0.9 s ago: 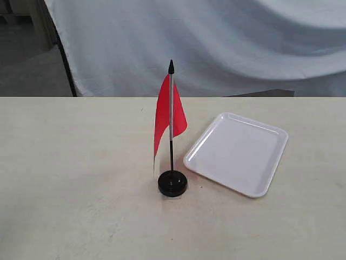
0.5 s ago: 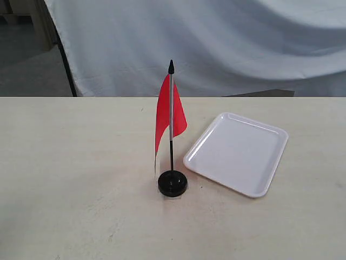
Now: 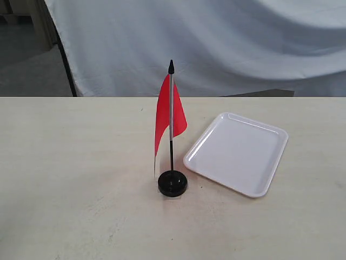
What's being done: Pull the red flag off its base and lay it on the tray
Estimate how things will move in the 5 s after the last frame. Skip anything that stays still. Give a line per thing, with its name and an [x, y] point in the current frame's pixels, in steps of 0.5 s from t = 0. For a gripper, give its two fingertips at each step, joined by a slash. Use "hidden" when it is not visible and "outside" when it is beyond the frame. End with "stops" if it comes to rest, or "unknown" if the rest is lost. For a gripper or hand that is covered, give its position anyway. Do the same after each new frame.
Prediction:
red flag on a pole: [170, 115] [170, 115] [170, 115] [170, 115] [170, 115] [183, 98] [198, 77] [213, 56] [293, 87] [251, 125] [238, 142]
robot's right gripper: outside outside outside [216, 141]/[216, 141] [182, 169]/[185, 166] [166, 160]/[189, 140] [158, 147]/[158, 147] [212, 87]/[213, 87] [297, 111]/[298, 110] [292, 103]/[291, 102] [264, 123]/[264, 122]

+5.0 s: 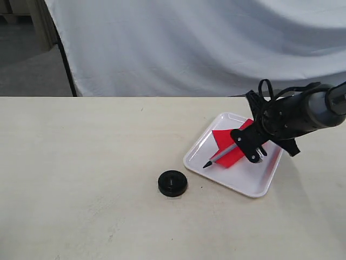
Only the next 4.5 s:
robot's right gripper: [264, 123]/[264, 122] [270, 139]/[255, 118] [279, 108]/[276, 100] [329, 116]/[329, 116] outside outside outside outside stops

